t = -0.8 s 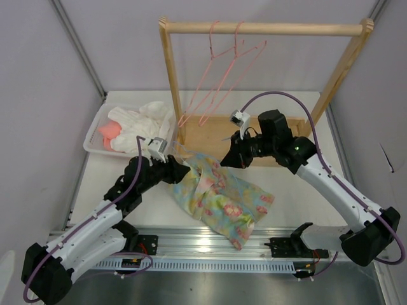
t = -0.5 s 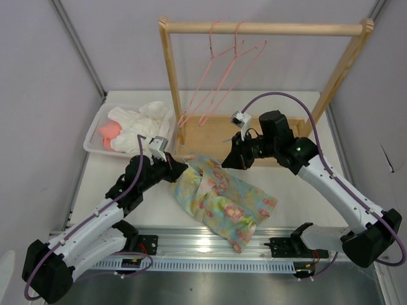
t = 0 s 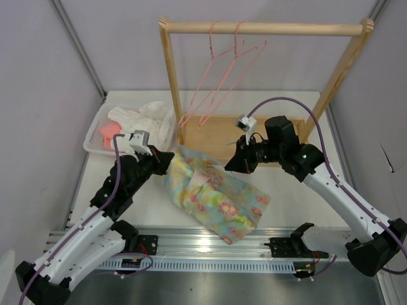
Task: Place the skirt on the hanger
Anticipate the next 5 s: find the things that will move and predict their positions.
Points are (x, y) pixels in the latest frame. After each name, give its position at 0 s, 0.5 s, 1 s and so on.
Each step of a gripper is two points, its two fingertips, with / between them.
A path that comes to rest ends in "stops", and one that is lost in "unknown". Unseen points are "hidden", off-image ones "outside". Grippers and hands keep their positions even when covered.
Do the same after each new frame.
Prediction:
floral skirt: (215, 194) (210, 189) (218, 188) (227, 187) (244, 159) (261, 125) (274, 106) (276, 92) (279, 82) (281, 82) (295, 97)
blue wire hanger: (220, 179) (223, 177) (230, 174) (238, 171) (260, 144) (283, 111) (298, 90) (302, 74) (306, 64) (307, 64) (316, 72)
robot's left gripper: (173, 153)/(173, 153) (163, 155)/(163, 155) (160, 141)/(171, 143) (168, 137)/(178, 144) (167, 141)/(177, 148) (167, 146)/(177, 152) (174, 148)/(182, 154) (180, 147)/(188, 153) (185, 148)/(193, 154) stops
robot's right gripper: (226, 167)/(226, 166) (228, 168)/(228, 167) (229, 161)/(229, 160) (230, 165)/(231, 165) (270, 133)/(270, 132) (288, 98)/(289, 98) (309, 75)/(309, 75) (315, 56)/(316, 56) (316, 48)/(317, 48) (315, 47)/(316, 47) (311, 59)/(322, 60)

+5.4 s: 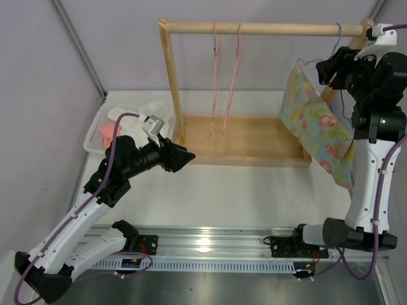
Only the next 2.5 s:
floral skirt: (318, 126) (300, 109) (307, 116) (304, 108) (307, 108) (308, 108)
blue wire hanger: (331, 86) (319, 78) (324, 80) (327, 76) stops
robot's right gripper: (319, 63)/(335, 64) (313, 85)/(324, 86) (315, 86)/(318, 86) (324, 80)/(324, 80) (321, 78)/(344, 84) (325, 121)/(351, 135)

